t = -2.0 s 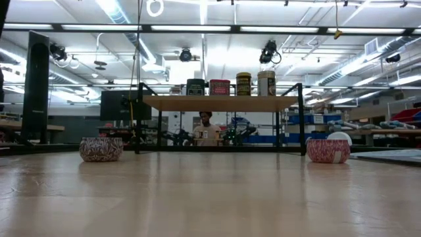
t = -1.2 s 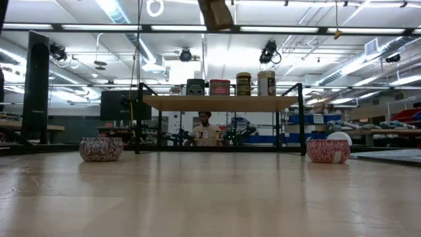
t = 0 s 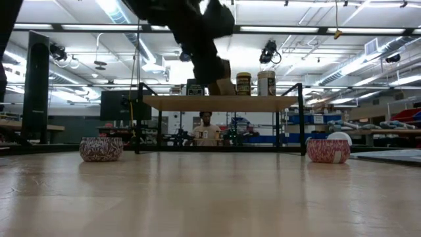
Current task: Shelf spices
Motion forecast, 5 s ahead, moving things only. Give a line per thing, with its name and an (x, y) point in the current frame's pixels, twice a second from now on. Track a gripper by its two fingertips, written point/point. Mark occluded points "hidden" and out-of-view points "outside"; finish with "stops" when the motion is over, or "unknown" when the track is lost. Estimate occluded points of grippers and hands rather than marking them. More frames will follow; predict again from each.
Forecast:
brown paper spice pouch: (220, 78) (221, 83) (221, 86) (221, 88) (222, 88) stops
robot's left gripper: (211, 60)/(211, 60) (213, 70)/(213, 70) (214, 81)/(214, 81) (215, 86)/(215, 86) (219, 87)/(219, 87) (218, 82)/(221, 88) (220, 71)/(227, 81) (208, 38)/(217, 47) (204, 39)/(207, 37) (210, 56)/(213, 52) (214, 82)/(219, 76)

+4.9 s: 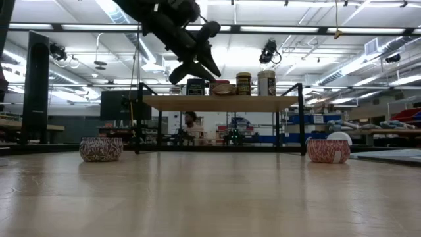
robot's left gripper: (216, 81)/(220, 76) (208, 87)/(215, 79) (204, 90)/(216, 79) (209, 98)/(221, 86) (210, 98)/(219, 88) (211, 98)/(220, 88) (212, 96)/(218, 90) (215, 94)/(215, 93) (220, 89)/(220, 89) (225, 83)/(225, 83) (233, 64)/(234, 64)

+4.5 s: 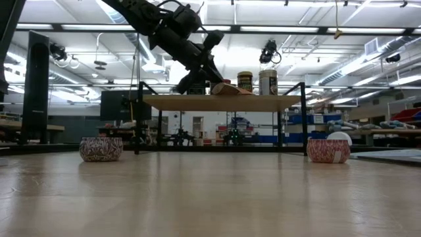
robot's left gripper: (225, 83)/(225, 83) (233, 64)/(234, 64) (222, 19)/(222, 19) outside outside outside outside outside outside outside outside
robot's right gripper: outside outside (264, 27)/(260, 29) (246, 66)/(245, 64) (256, 81)/(255, 75) (242, 98)/(242, 91) (233, 94)/(234, 90) (235, 91)/(235, 91) (234, 75)/(234, 75) (234, 75)/(234, 72) (235, 87)/(237, 81)

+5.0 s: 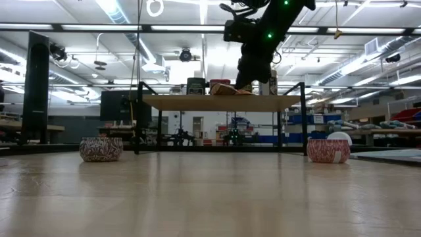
brown paper spice pouch: (230, 90) (228, 90) (225, 90) (222, 90) (222, 90) (222, 90) (223, 90) (225, 88) (230, 84) (231, 67) (235, 50)
robot's right gripper: (235, 87)/(237, 81) (236, 99)/(237, 92) (227, 95)/(227, 92) (224, 93)/(224, 93) (221, 88)/(222, 84) (223, 93)/(225, 87) (225, 95)/(227, 90) (228, 90)/(228, 89) (232, 73)/(232, 73) (227, 57)/(227, 57) (230, 9)/(230, 9)

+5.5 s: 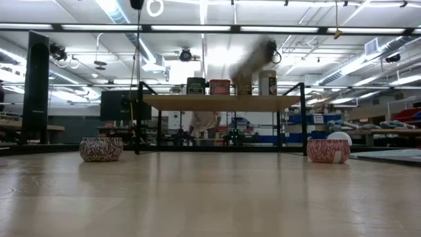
brown paper spice pouch: (253, 63) (267, 120) (275, 155) (275, 155) (275, 155) (275, 155) (275, 155) (276, 154) (280, 153) (301, 134) (314, 102)
pink patterned round tin: (328, 151) (328, 151) (328, 151) (328, 151) (328, 151) (328, 151) (328, 151) (328, 151) (328, 151) (349, 151) (349, 151)
robot's left gripper: outside outside (210, 47)/(210, 29) (242, 110)/(255, 82) (239, 139)/(259, 122) (237, 155)/(259, 140) (242, 152)/(264, 136) (254, 166)/(275, 150) (265, 159)/(271, 154) (290, 131)/(290, 131) (302, 98)/(302, 98)
robot's right gripper: outside (239, 11)/(239, 11) outside outside outside outside stops

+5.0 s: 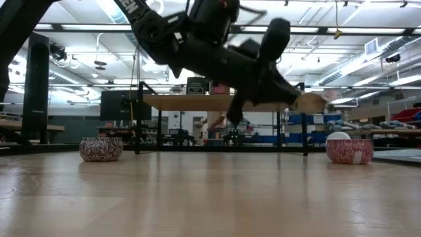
brown paper spice pouch: (314, 102) (270, 29) (225, 15) (192, 32) (182, 56) (180, 66) (179, 68) (179, 70) (180, 73) (179, 78) (175, 87)
robot's left gripper: (302, 98)/(302, 98) (267, 29)/(267, 29) (204, 1)/(204, 1) (183, 25)/(183, 25) (177, 59)/(177, 59) (175, 67)/(175, 67) (174, 68)/(174, 68) (175, 72)/(175, 72) (176, 74)/(176, 74) (175, 74)/(177, 75) (176, 72)/(180, 74)

